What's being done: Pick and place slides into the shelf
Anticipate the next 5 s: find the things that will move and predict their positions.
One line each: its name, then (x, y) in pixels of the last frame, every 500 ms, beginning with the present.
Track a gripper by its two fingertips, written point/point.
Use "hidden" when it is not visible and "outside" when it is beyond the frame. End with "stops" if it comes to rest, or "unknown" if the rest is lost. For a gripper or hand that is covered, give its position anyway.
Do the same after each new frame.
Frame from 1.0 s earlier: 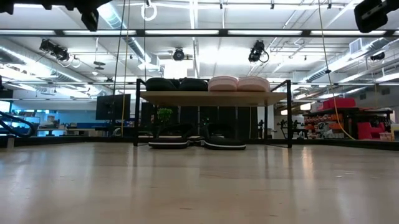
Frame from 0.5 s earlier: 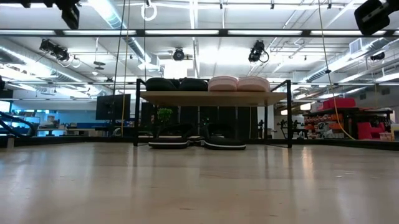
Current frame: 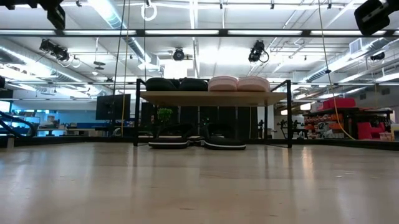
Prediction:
robot's left gripper: outside outside (96, 9)/(95, 7) (100, 27)/(98, 25) (100, 31)/(99, 29) stops
robot's right gripper: outside outside outside outside outside outside outside (378, 12)/(376, 13) (377, 18)/(375, 19) (378, 25)/(376, 26) (378, 29)/(376, 30)

